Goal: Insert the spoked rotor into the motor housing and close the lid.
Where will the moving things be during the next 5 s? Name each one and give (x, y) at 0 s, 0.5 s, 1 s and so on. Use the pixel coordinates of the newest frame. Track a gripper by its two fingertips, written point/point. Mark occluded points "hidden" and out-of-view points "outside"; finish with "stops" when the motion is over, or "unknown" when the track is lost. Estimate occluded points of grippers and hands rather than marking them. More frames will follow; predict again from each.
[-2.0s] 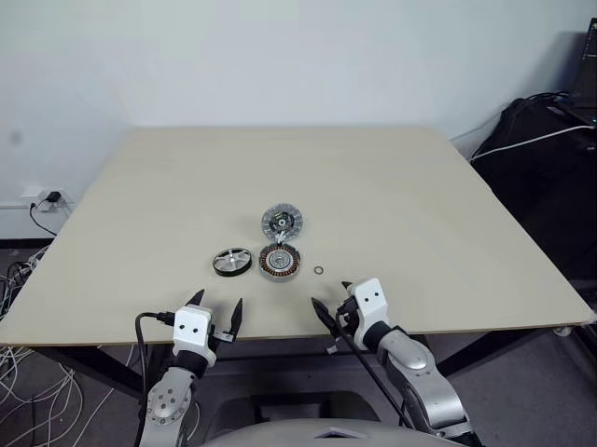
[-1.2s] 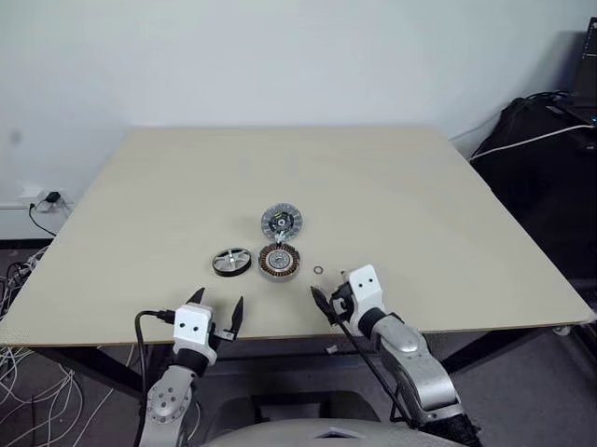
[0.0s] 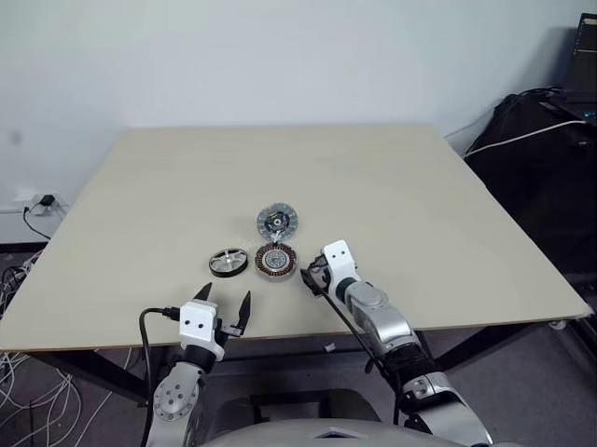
left gripper: (212, 282)/(250, 291) (212, 283)/(250, 291) (210, 286)/(247, 293) (215, 282)/(253, 291) (215, 279)/(253, 287) (216, 279)/(254, 288) (217, 281)/(256, 289) (217, 280)/(256, 289) (218, 278)/(256, 286) stops
right gripper: (300, 269)/(322, 257) (309, 269)/(316, 265) (308, 250)/(313, 247) (272, 254)/(278, 250) (267, 257)/(273, 254) (267, 258)/(272, 255) (267, 258)/(273, 255) (265, 256)/(271, 253) (261, 255)/(267, 251) (262, 257)/(268, 253) (266, 258)/(271, 254)

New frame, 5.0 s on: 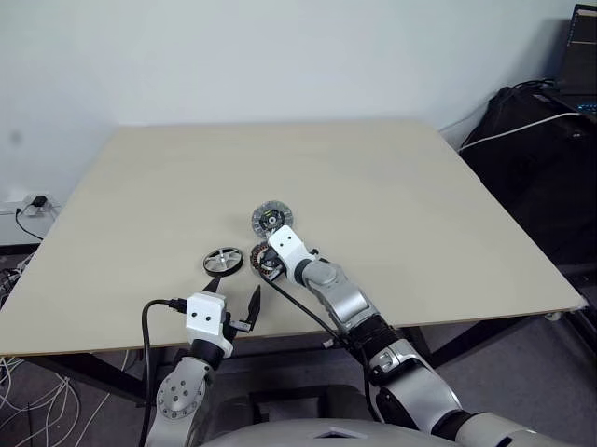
left gripper: (221, 276)/(260, 284) (219, 277)/(257, 286) (219, 277)/(258, 286) (220, 277)/(259, 285) (221, 276)/(260, 284) (222, 275)/(260, 283) (221, 272)/(261, 279) (199, 283)/(239, 280) (204, 285)/(229, 270) (215, 275)/(223, 262) (223, 269)/(231, 256)
right gripper: (266, 258)/(271, 254) (271, 259)/(276, 255) (266, 253)/(271, 250) (265, 253)/(271, 250) (265, 253)/(271, 250) (267, 254)/(272, 251) (267, 252)/(273, 249) (261, 255)/(266, 251) (270, 257)/(273, 254) (275, 257)/(278, 254) (277, 270)/(279, 267)

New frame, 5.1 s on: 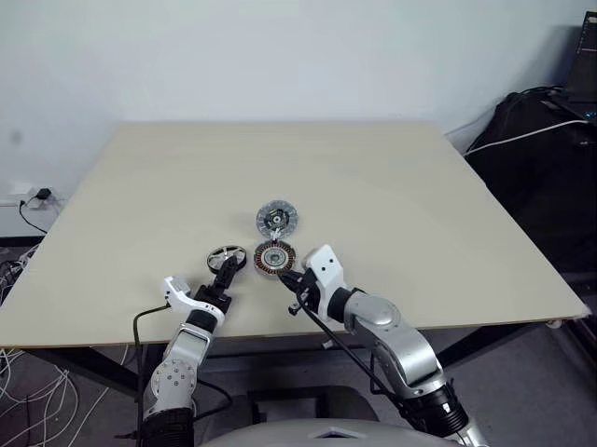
spoked rotor: (227, 260) (229, 259) (232, 258) (240, 250) (276, 248) (279, 250) (277, 250) (279, 250) (278, 253) stops
left gripper: (225, 267)/(233, 255) (219, 268)/(222, 261) (218, 268)/(220, 262) (224, 263)/(226, 257) (260, 256)/(262, 250) (261, 260)/(263, 253) (261, 259)/(262, 252) (262, 259)/(263, 252) (261, 254)/(264, 245) (257, 255)/(262, 246) (250, 267)/(254, 261)
right gripper: (277, 273)/(279, 270) (284, 281)/(285, 278) (284, 280)/(285, 277) (286, 284)/(288, 281) (286, 284)/(288, 281) (286, 283)/(288, 280) (287, 283)/(288, 280) (287, 283)/(289, 280) (287, 283)/(289, 280) (286, 277)/(288, 274) (284, 265)/(287, 262)

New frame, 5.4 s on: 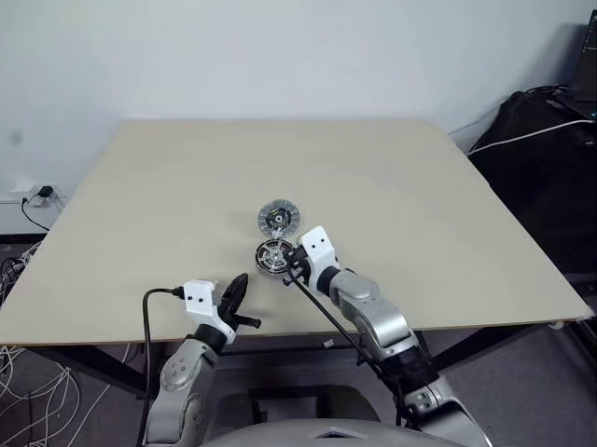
spoked rotor: (275, 256) (275, 256) (274, 257) (274, 257) (276, 257) (276, 257) (277, 257) (285, 256) (296, 264) (298, 278) hidden
motor housing with copper coils: (275, 259) (275, 259) (275, 259) (275, 259) (276, 259) (276, 259) (277, 259) (285, 259) (296, 267) (298, 281) hidden
round grey motor lid: (279, 218) (279, 218) (277, 219) (277, 219) (279, 219) (279, 219) (283, 220) (294, 221) (315, 231) (327, 247) (328, 250)
left gripper: (243, 277)/(247, 273) (252, 278)/(256, 277) (254, 281)/(257, 280) (256, 278)/(259, 277) (255, 281)/(259, 280) (254, 279)/(257, 278) (255, 278)/(258, 277) (255, 280)/(258, 279) (256, 282)/(260, 281) (260, 284)/(263, 284) (262, 285)/(267, 285)
right gripper: (283, 255)/(286, 251) (267, 249)/(271, 246) (268, 257)/(272, 253) (271, 288)/(283, 260) (271, 283)/(278, 250) (277, 287)/(279, 251) (276, 275)/(278, 245) (282, 275)/(285, 243) (287, 278)/(291, 246) (279, 285)/(286, 252) (264, 291)/(261, 280)

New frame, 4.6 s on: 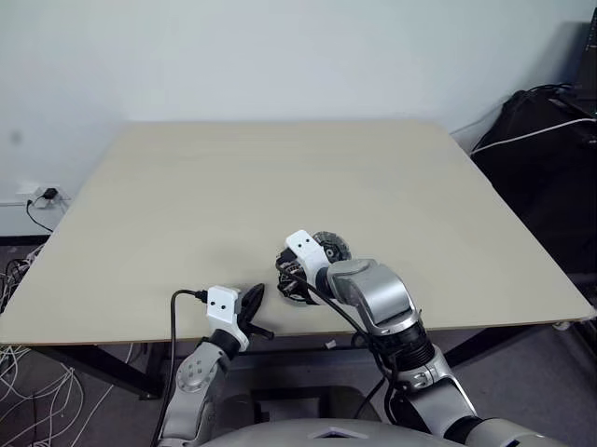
round grey motor lid: (329, 250) (329, 251) (331, 251) (331, 251) (333, 252) (341, 251) (349, 261) (348, 269) (345, 269) (346, 273) (346, 275)
right gripper: (278, 287)/(285, 253) (272, 294)/(268, 279) (314, 304)/(304, 273) (318, 300)/(309, 270) (316, 298)/(309, 267) (312, 292)/(310, 259) (308, 298)/(312, 262) (304, 305)/(309, 268) (285, 317)/(290, 277) (268, 303)/(270, 264) (283, 285)/(283, 255)

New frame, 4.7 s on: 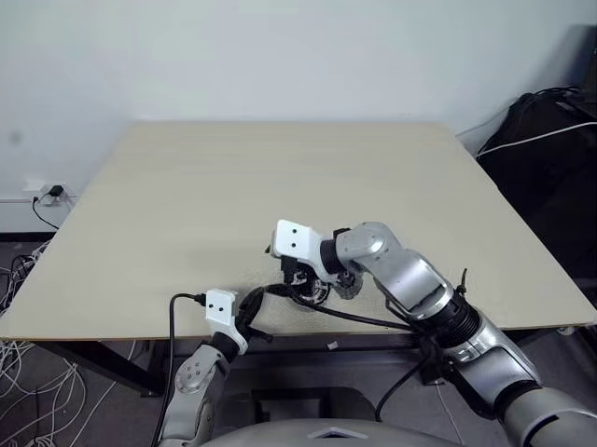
round grey motor lid: (347, 276) (345, 275) (344, 275) (337, 276) (315, 284) (308, 288) (310, 288) stops
right gripper: (264, 289)/(265, 251) (295, 283)/(296, 257) (326, 277)/(327, 263) (344, 273)/(345, 268) (315, 280)/(316, 276) (297, 282)/(300, 278) (291, 278)/(299, 263) (295, 294)/(306, 266) (299, 295)/(308, 270) (303, 290)/(308, 273) (302, 287)/(309, 269)

